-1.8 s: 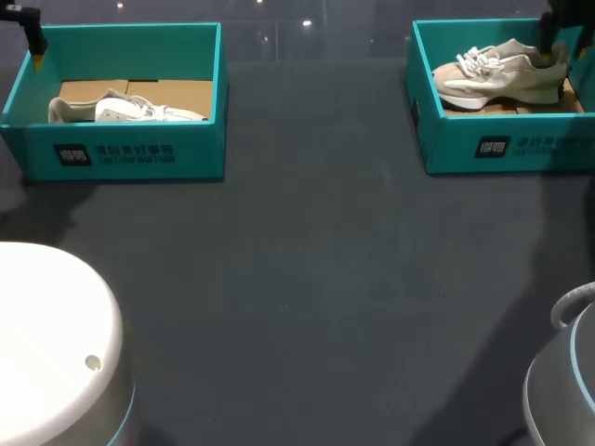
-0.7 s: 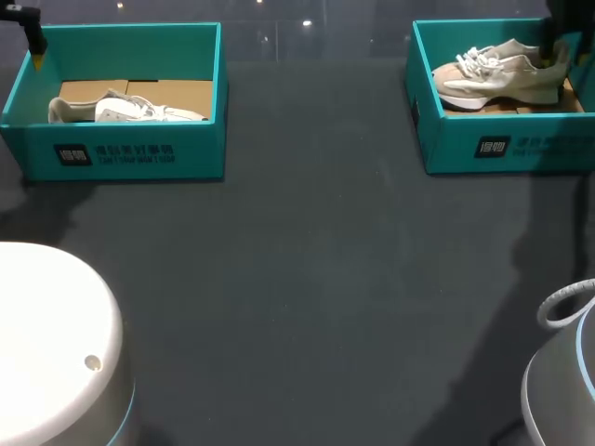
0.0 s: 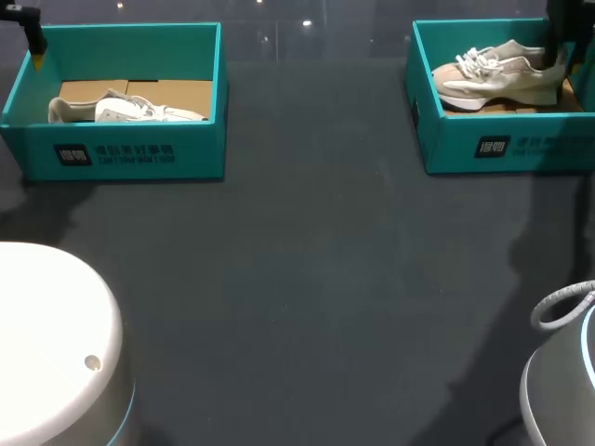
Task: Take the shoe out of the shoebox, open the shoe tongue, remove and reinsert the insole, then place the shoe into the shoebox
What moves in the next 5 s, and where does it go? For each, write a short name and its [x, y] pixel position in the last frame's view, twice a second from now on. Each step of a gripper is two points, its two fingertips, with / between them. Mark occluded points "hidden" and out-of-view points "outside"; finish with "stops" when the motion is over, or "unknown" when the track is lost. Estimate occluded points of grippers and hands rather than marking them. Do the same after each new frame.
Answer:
beige and white sneaker: [502, 77] [498, 69] [512, 38] [525, 10] [503, 0] [480, 17] [472, 47] [464, 76] [424, 131] [385, 181] [356, 218]
robot's right gripper: [550, 78]/[568, 76] [557, 69]/[566, 68] [574, 38]/[584, 36] outside outside [573, 3]/[584, 1] [567, 46]/[578, 44] [554, 89]/[566, 87] [509, 143]/[521, 141] [481, 169]/[492, 168] [435, 225]/[446, 224]

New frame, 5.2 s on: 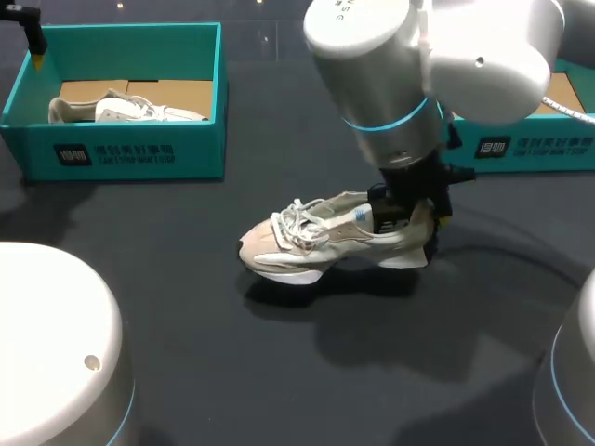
beige and white sneaker: [338, 239] [326, 263] [314, 272] [302, 280] [289, 289] stops
robot's right gripper: [428, 227]/[438, 225] [415, 254]/[425, 253] [395, 266]/[404, 265] [383, 280]/[392, 279] [375, 288]/[384, 287] [363, 291]/[389, 290] [353, 262]/[407, 252] [391, 270]/[437, 248] [427, 284]/[450, 252] [457, 292]/[444, 258] [473, 305]/[454, 266]

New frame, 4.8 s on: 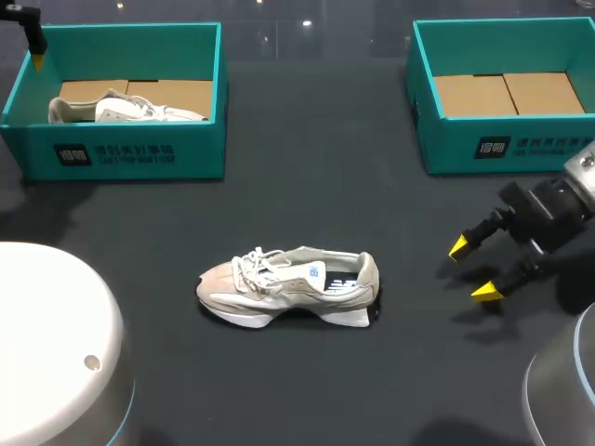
robot's right gripper: [473, 299]/[453, 263] [465, 310]/[452, 270] [442, 311]/[438, 270] [428, 312]/[432, 271] [405, 316]/[410, 274] [392, 315]/[398, 273] [373, 315]/[377, 272] [360, 314]/[364, 271] [351, 313]/[354, 270] [340, 314]/[343, 272] [337, 311]/[340, 273]

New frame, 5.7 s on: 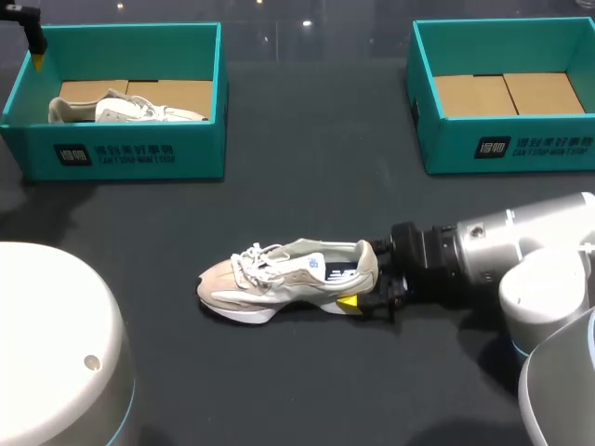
robot's left gripper: [34, 66]/outside [40, 70]/outside [51, 89]/outside [106, 122]/[69, 152] [121, 144]/[112, 181] [133, 156]/[156, 192] [168, 207]/[216, 231] [186, 239]/[244, 243] [232, 251]/[288, 247] [253, 252]/[307, 255] [279, 253]/[330, 257]

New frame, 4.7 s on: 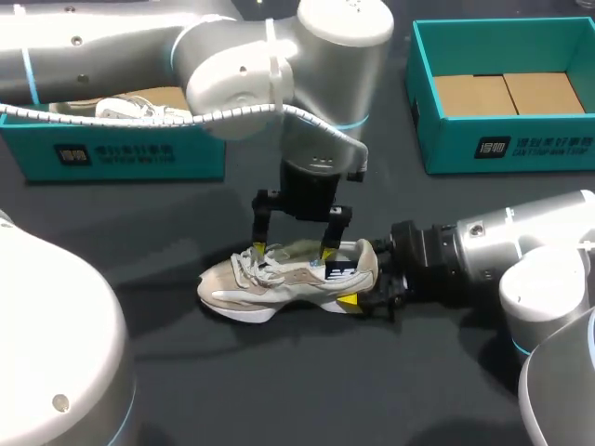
robot's left gripper: [265, 252]/[318, 255] [281, 257]/[331, 261] [272, 262]/[314, 270] [276, 255]/[302, 261] [276, 258]/[295, 263] [274, 256]/[276, 256] [227, 246]/[229, 246] [201, 263]/[209, 263] [181, 263]/[202, 262] [182, 244]/[206, 244] [198, 212]/[223, 213]

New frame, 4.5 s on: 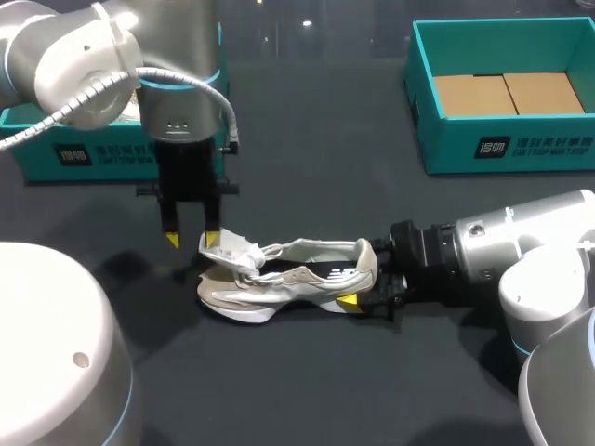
robot's left gripper: [182, 244]/[206, 244] [198, 212]/[223, 213] [232, 197]/[250, 204] [272, 186]/[272, 187] [294, 213]/[294, 213] [304, 247]/[304, 247] [318, 255]/[318, 255] [334, 263]/[334, 263] [332, 276]/[332, 277] [317, 290]/[317, 290] [308, 294]/[308, 296]

